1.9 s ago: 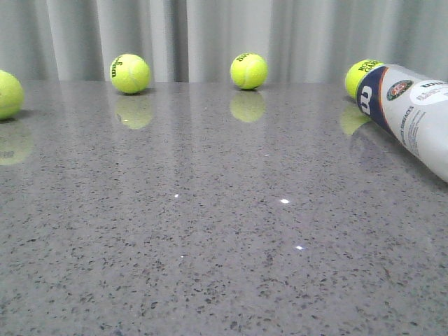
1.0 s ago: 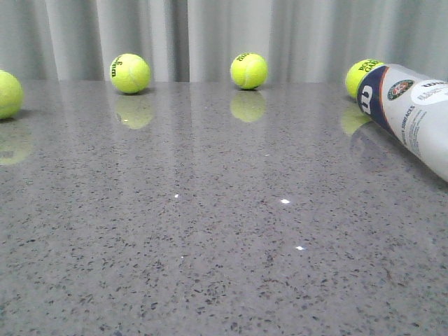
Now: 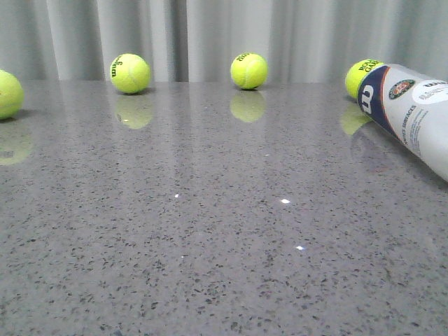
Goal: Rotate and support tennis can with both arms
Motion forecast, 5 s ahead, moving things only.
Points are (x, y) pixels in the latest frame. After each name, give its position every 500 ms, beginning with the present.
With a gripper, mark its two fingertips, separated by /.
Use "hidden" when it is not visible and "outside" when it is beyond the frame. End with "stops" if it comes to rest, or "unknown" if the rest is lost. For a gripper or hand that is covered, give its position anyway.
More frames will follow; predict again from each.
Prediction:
white and blue Wilson tennis can: (421, 119) (424, 119) (424, 119) (416, 114) (322, 41) (236, 81) (216, 111) (213, 115) stops
robot's right gripper: outside outside (407, 89)/outside (397, 99)/outside (290, 26)/(324, 23) (236, 88)/(238, 68) (225, 111)/(226, 89) (220, 119)/(223, 93) (222, 82)/(226, 56) outside outside

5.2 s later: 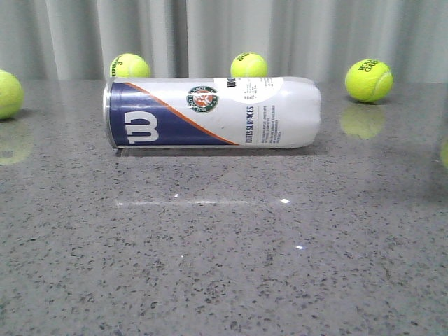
white and blue Wilson tennis can: (212, 113) (212, 113) (211, 111) (211, 113) (211, 112) (211, 111) (211, 112) (219, 109) (237, 102) (215, 50) (171, 0)
robot's left gripper: outside outside outside outside outside outside (37, 85)/(72, 48) (129, 104)/(160, 70) (165, 91)/(177, 75) (182, 28)/(184, 25) outside

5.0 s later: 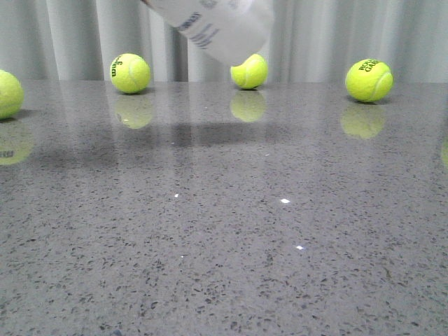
white and blue Wilson tennis can: (171, 0) (109, 10) (126, 56) (123, 55) (121, 55) (150, 54) (165, 54) (159, 53) (162, 53) stops

